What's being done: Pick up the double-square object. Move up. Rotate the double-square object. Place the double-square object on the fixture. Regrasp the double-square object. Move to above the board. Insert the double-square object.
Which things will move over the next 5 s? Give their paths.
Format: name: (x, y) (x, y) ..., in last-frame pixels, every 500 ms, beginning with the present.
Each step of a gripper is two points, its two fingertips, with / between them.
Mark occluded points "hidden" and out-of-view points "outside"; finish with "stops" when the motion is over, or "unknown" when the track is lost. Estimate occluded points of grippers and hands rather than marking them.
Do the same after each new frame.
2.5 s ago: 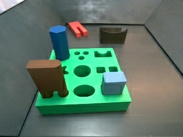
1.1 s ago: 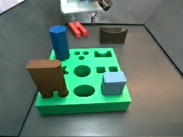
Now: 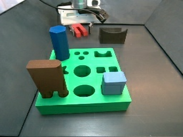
red double-square object: (78, 29) (80, 28) (80, 28) (80, 23) (79, 19) (80, 13) (81, 13) (85, 13) (88, 14) (90, 15) (91, 16)
gripper: (89, 33)/(75, 36) (86, 34)/(80, 35) (86, 33)/(80, 34) (86, 28)/(80, 29) (86, 22)/(80, 23) (86, 16)/(79, 17) (86, 17)/(79, 17) (86, 17)/(79, 16) (85, 18)/(80, 16) (84, 18)/(81, 16) (83, 18)/(82, 16)

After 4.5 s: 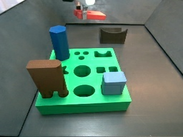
red double-square object: (90, 15) (91, 16) (92, 17) (91, 19) (90, 20) (86, 21) (82, 21) (81, 25) (81, 31) (81, 37) (81, 38)
gripper: (84, 18)/(81, 16) (83, 18)/(82, 16) (81, 18)/(83, 16) (80, 18)/(84, 16) (79, 18)/(85, 16) (79, 17)/(86, 16) (79, 17)/(86, 17) (79, 22)/(86, 22) (79, 29)/(86, 29) (79, 34)/(86, 34) (75, 30)/(90, 30)

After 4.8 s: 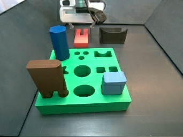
gripper: (76, 34)/(90, 33) (75, 25)/(91, 25) (74, 16)/(91, 15) (74, 20)/(90, 17) (76, 21)/(88, 17) (78, 22)/(86, 16) (81, 22)/(83, 16) (84, 22)/(80, 16) (87, 22)/(78, 17) (89, 21)/(76, 17) (90, 20)/(74, 18)

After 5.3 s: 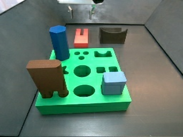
red double-square object: (81, 38) (81, 38) (81, 38) (81, 38) (81, 34) (80, 26) (80, 17) (80, 7) (81, 0) hidden hidden
gripper: (90, 19)/(74, 19) (90, 23)/(74, 23) (90, 30)/(74, 30) (90, 35)/(75, 35) (86, 31)/(79, 31) (86, 24)/(79, 24) (86, 14)/(79, 14) (86, 3)/(78, 3) outside outside outside

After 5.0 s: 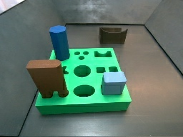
red double-square object: hidden (109, 0) (112, 0) (116, 1) (116, 8) (115, 20) (114, 29) stops
gripper: outside outside (116, 2)/(107, 2) (119, 2)/(110, 2) (116, 18)/(109, 17) (116, 30)/(108, 30) (116, 35)/(109, 34) (122, 29)/(106, 28) (124, 16)/(107, 16) (130, 6)/(111, 4) outside

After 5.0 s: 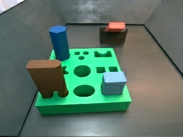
red double-square object: (114, 30) (114, 30) (114, 30) (114, 30) (114, 30) (114, 30) (114, 30) (114, 30) (116, 24) (120, 12) (125, 0)
gripper: outside outside outside outside outside outside (127, 11)/(108, 10) (125, 25)/(107, 25) (122, 23)/(114, 24) (128, 7)/(119, 7) outside

